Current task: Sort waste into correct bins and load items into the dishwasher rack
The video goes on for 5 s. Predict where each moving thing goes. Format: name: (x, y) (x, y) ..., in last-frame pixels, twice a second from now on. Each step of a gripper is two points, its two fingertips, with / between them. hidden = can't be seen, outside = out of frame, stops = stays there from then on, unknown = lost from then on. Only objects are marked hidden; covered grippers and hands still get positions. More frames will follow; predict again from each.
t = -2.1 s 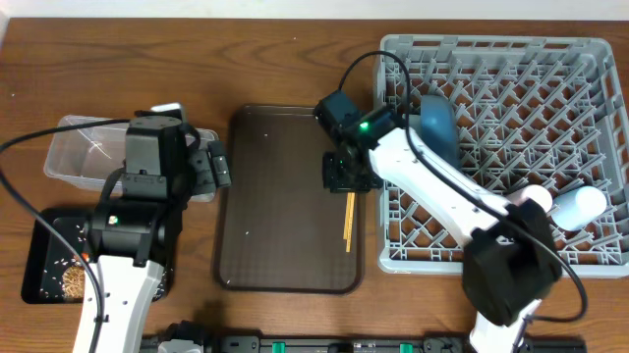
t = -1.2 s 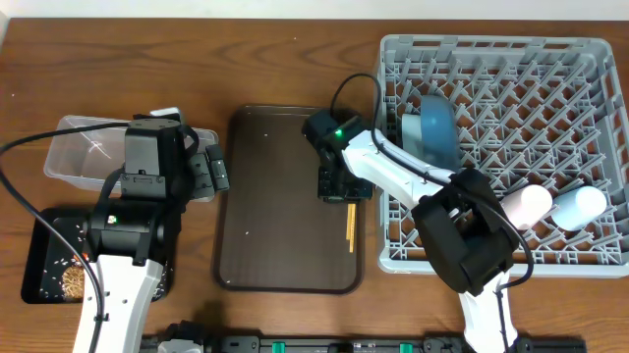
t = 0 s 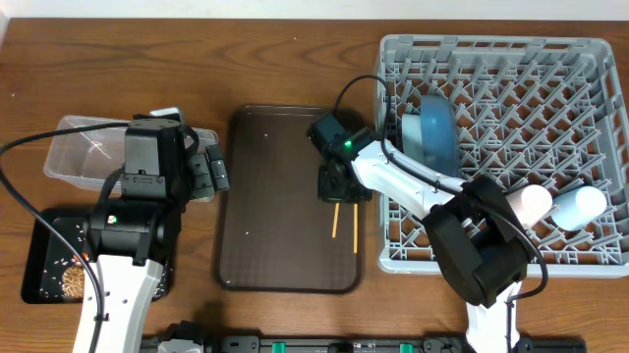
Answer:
wooden chopstick: (339, 183) (331, 160) (392, 128) (472, 125) (478, 152) (477, 163) stops
wooden chopstick: (356, 198) (356, 198) (356, 198) (356, 198) (356, 198) (356, 198) (356, 198) (353, 197) (343, 193) (333, 189) (340, 176)
large dark blue bowl: (439, 146) (439, 146) (439, 146) (439, 146) (439, 146) (434, 148) (424, 152) (417, 155) stops
robot's right gripper: (333, 197)/(339, 197) (335, 190)/(335, 190) (377, 140)/(377, 140) (486, 145)/(486, 145) (471, 161)/(488, 162) (415, 129)/(430, 125) (334, 175)/(346, 173) (337, 193)/(349, 192) (343, 200)/(357, 200) (331, 192)/(332, 192) (330, 174)/(330, 174)

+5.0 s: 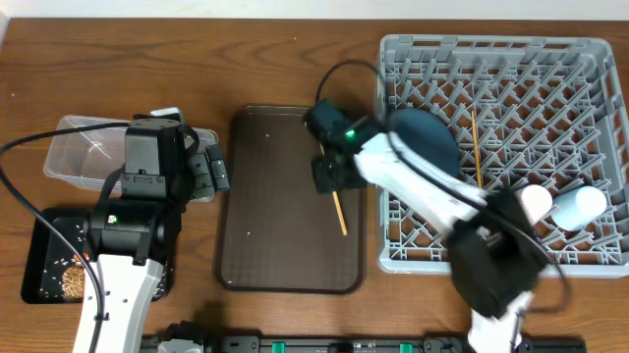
wooden chopstick: (331, 180) (470, 121) (489, 150) (485, 155) (481, 160) (477, 166) stops
robot's left gripper: (162, 164)/(217, 156) (162, 164)/(217, 155) (162, 164)/(217, 155) (162, 164)/(217, 155) (162, 164)/(217, 155) (162, 164)/(217, 155) (162, 164)/(217, 156) (162, 164)/(217, 156) (162, 164)/(217, 156) (145, 165)/(205, 157) (157, 194)/(216, 196)
robot's right gripper: (331, 180)/(331, 180) (474, 126)/(474, 126) (487, 150)/(487, 150) (462, 124)/(501, 128) (461, 168)/(522, 157) (479, 179)/(548, 168) (457, 202)/(516, 195) (450, 200)/(507, 193) (447, 204)/(501, 197) stops

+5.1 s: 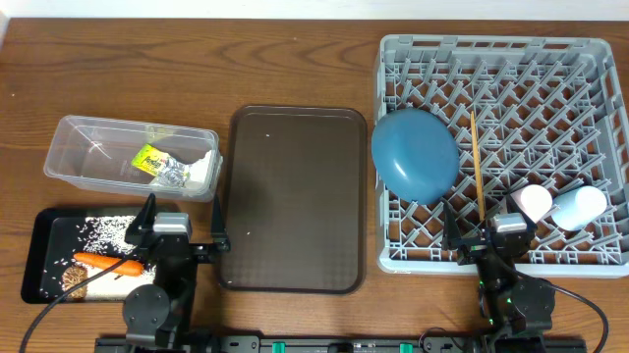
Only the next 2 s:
robot's left gripper: (158, 194)/(217, 196) (174, 198)/(227, 200) stops

